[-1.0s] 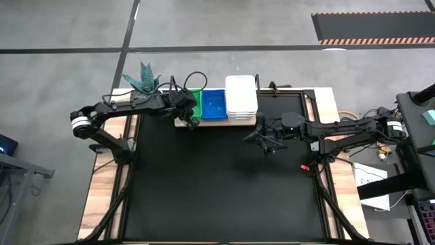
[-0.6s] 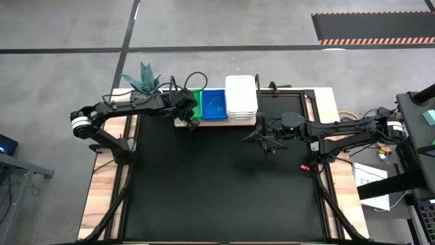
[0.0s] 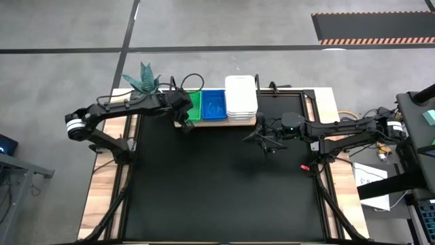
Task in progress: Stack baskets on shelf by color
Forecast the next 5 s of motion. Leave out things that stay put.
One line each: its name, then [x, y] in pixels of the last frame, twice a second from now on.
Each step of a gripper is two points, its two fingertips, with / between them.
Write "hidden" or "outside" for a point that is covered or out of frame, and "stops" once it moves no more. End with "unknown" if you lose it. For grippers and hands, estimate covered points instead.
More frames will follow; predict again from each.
left gripper: [183, 120]/[182, 116] [186, 120]/[183, 112] [213, 133]/[213, 129] [200, 142]/[199, 139] [186, 150]/[186, 148] [173, 156]/[173, 154] [174, 157]/[174, 154] [175, 157]/[175, 155] [177, 159]/[177, 157] [179, 161]/[179, 159] [181, 163]/[181, 161]
right gripper: [242, 141]/[242, 140] [242, 141]/[242, 140] [242, 141]/[242, 140] [253, 142]/[253, 140] [264, 143]/[264, 141] [273, 143]/[273, 141] [271, 137]/[271, 135] [275, 135]/[275, 133] [278, 135]/[278, 133] stops

